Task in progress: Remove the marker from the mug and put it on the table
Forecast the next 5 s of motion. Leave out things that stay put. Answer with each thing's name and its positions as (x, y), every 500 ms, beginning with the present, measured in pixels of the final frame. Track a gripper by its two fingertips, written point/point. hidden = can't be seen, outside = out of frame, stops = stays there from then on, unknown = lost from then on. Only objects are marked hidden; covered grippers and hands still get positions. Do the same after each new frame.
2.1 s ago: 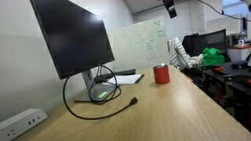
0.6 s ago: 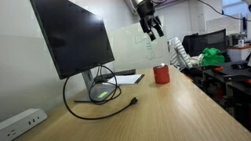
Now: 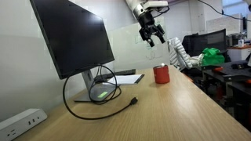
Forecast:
gripper: (163, 43)/(153, 46) (162, 54)/(155, 56) (165, 60)/(158, 63) (164, 62)/(158, 65) (162, 65)/(157, 68) (162, 66)/(158, 68) (161, 66)/(161, 66) (164, 64)/(160, 66) (167, 63)/(159, 66) (165, 65)/(163, 66) (165, 64)/(162, 65)

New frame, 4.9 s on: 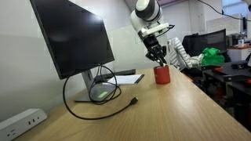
white marker with red dots: (161, 73) (159, 65) (158, 54) (152, 53) (154, 60) (154, 64) (153, 66) (151, 68) (149, 70) (150, 74) (151, 75)
gripper: (165, 65)/(163, 66) (163, 57)/(160, 58) (162, 45)/(159, 46) (156, 46)/(153, 46) (156, 56)/(154, 57) (156, 62)/(154, 63) (156, 63)/(154, 64) (152, 64)/(151, 65) (150, 66)/(148, 67) (151, 66)/(147, 68) (153, 57)/(143, 62)

